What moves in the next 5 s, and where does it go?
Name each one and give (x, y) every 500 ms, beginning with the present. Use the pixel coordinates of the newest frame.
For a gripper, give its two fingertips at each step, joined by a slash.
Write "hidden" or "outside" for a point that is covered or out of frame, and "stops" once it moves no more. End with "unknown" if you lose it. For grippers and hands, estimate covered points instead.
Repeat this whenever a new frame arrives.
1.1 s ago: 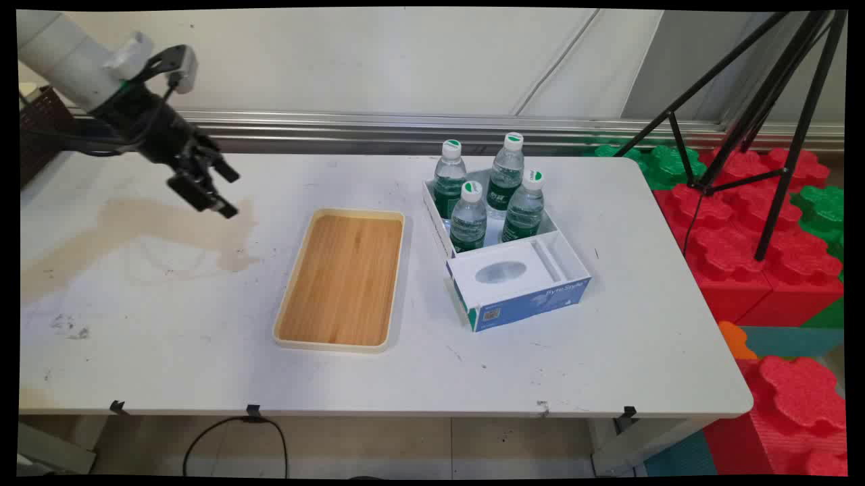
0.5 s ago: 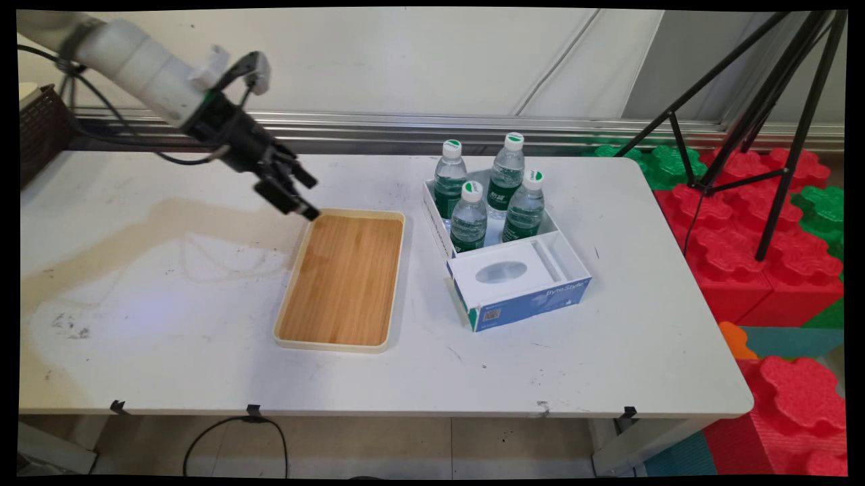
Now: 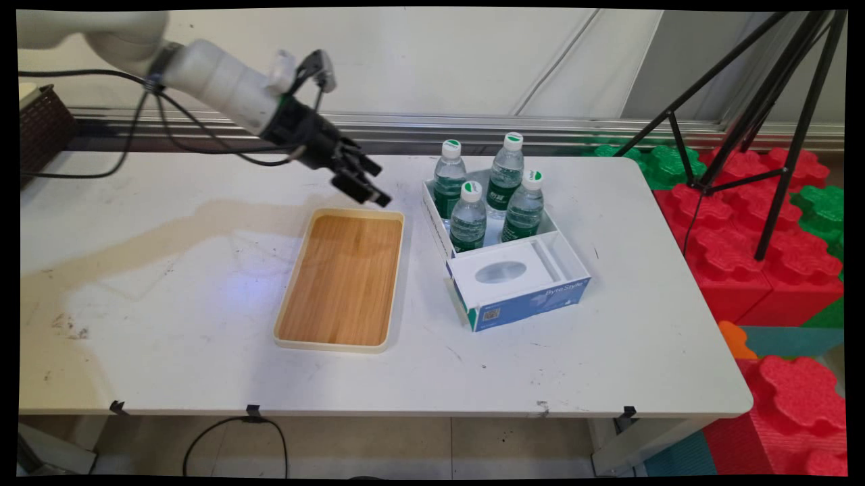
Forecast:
water bottle with green label: (449, 184) (449, 184) (449, 184) (449, 184) (452, 181) (458, 173) (462, 148) (435, 130) (366, 143) (318, 172) (314, 192)
black robot gripper: (387, 203)/(378, 171) (427, 194)/(413, 165) (442, 193)/(428, 165) (453, 197)/(442, 168) (459, 194)/(450, 170) (467, 185)/(459, 166) (477, 158)/(468, 139) (450, 139)/(442, 120) (379, 153)/(373, 134) (328, 183)/(324, 163) (324, 204)/(319, 184)

